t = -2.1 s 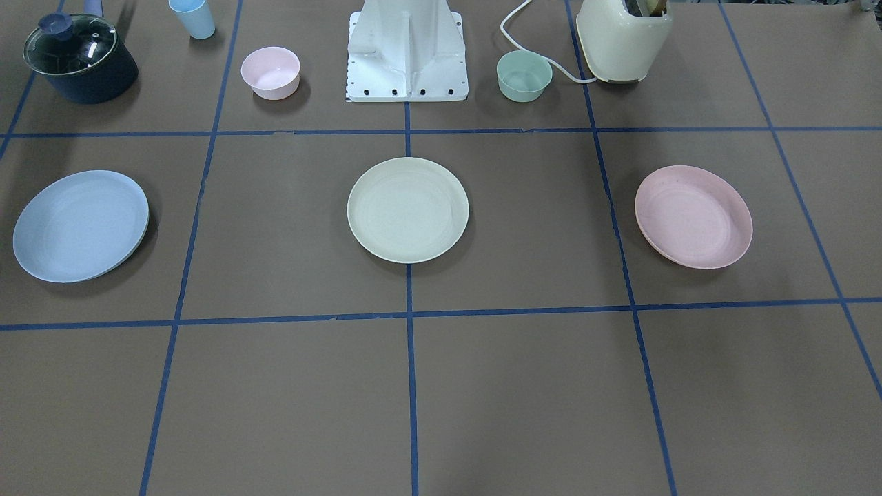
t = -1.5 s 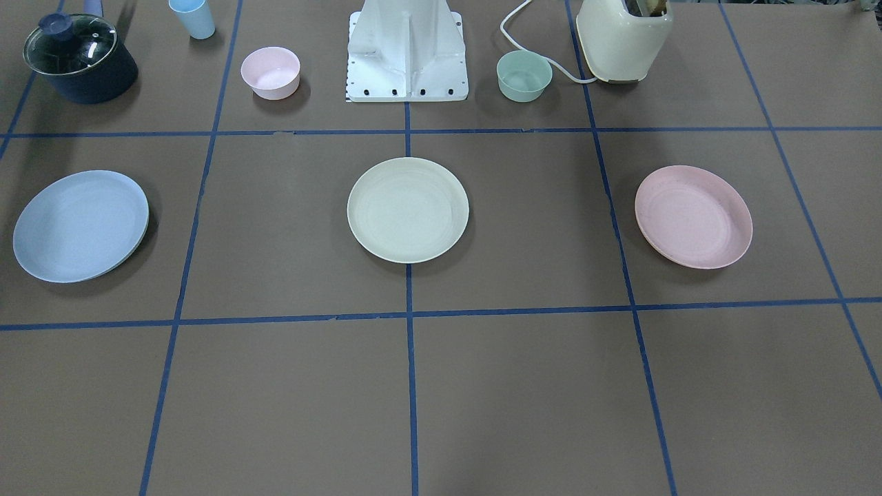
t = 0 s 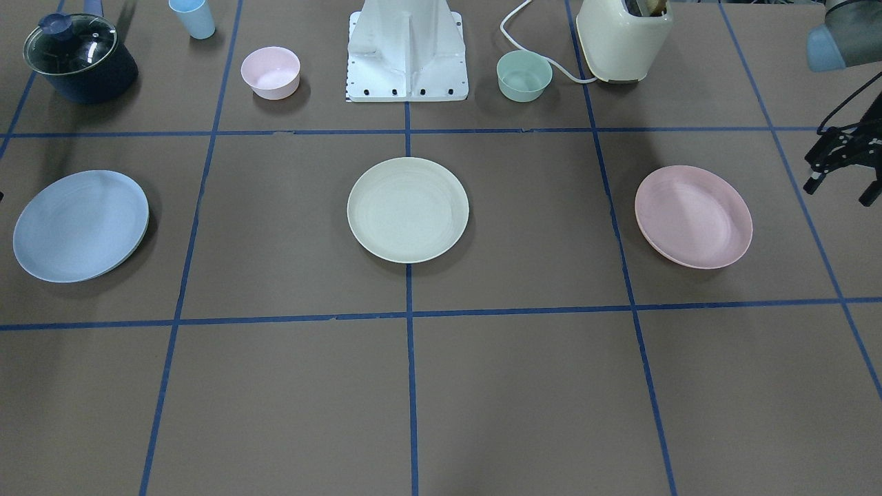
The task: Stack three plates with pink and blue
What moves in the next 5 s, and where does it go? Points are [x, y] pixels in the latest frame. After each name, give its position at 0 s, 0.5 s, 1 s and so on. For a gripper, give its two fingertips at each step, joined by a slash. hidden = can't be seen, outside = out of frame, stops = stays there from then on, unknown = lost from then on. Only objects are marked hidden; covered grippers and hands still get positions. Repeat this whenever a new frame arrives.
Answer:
pink plate: [693, 216] [693, 216] [693, 216] [686, 211] [674, 205] [631, 202] [556, 203] [455, 207] [431, 205] [413, 204] [411, 205]
robot's left gripper: [860, 205]/[809, 193] [799, 211]/[756, 205] [770, 214]/[738, 211] [751, 216]/[734, 214] [729, 209]/[727, 209] [705, 195]/[702, 194] [620, 204]/[618, 204] [505, 198]/[503, 198] [480, 193]/[478, 193] [496, 198]/[468, 194] [604, 194]/[556, 178]
robot's right gripper: [5, 199]/outside [6, 199]/outside [6, 198]/outside [6, 198]/outside [6, 198]/outside [6, 198]/outside [7, 197]/outside [7, 198]/outside [7, 197]/outside [7, 198]/outside [34, 206]/outside

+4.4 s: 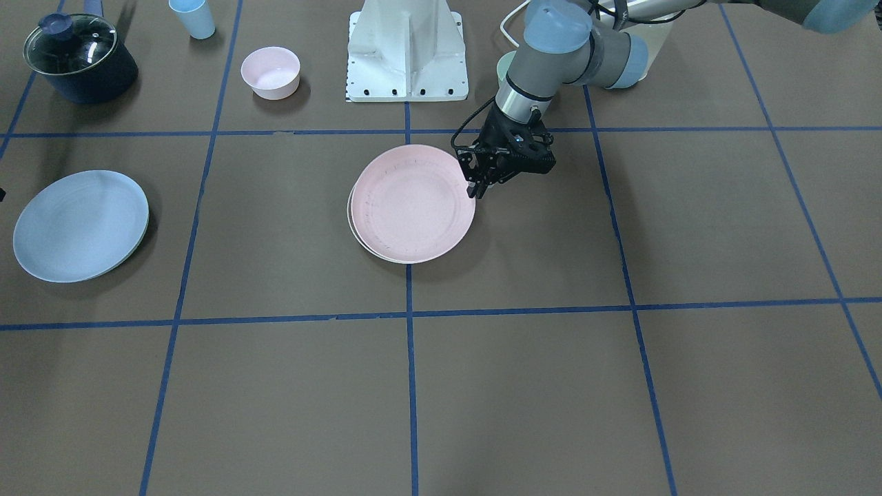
blue plate: [80, 226] [80, 226] [80, 226] [80, 226] [83, 224] [97, 228] [146, 247] [220, 233] [300, 212] [380, 191] [403, 193]
robot's left gripper: [484, 196]/[468, 194] [572, 201]/[525, 188] [626, 183]/[578, 167] [625, 181]/[577, 166] [624, 182]/[577, 167] [624, 182]/[576, 167] [686, 191]/[634, 172] [876, 196]/[810, 179] outside outside outside
robot's right gripper: [7, 197]/outside [21, 203]/outside [44, 206]/outside [38, 213]/[2, 217] [37, 220]/[20, 222] [39, 226]/[36, 226] [84, 253]/[82, 254] [170, 272]/[168, 273] [277, 215]/[275, 215] [340, 190]/[338, 191] [355, 195]/[345, 197]

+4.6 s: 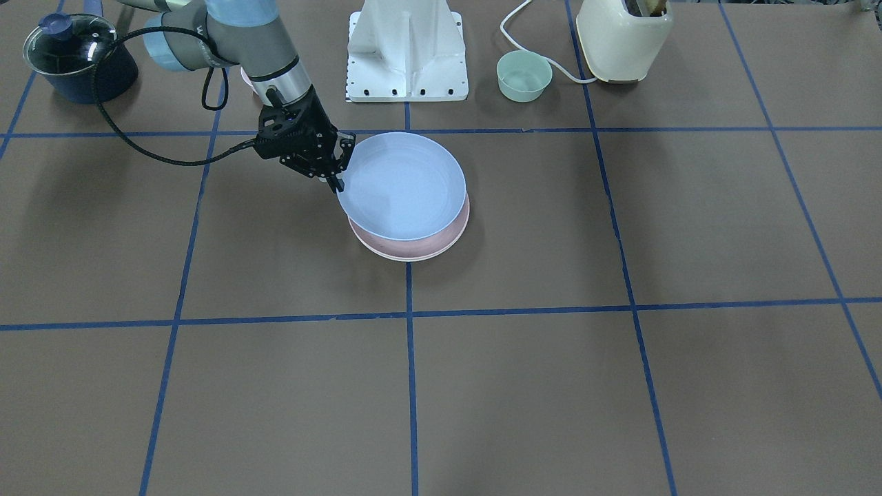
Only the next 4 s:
blue plate: [401, 186] [404, 195] [407, 204] stops
robot's left gripper: outside outside outside outside/[872, 140] outside/[867, 139] outside stops
robot's right gripper: [345, 191]/[343, 191] [361, 196]/[340, 200] [327, 206]/[274, 215] [165, 225]/[101, 241] outside outside outside stops

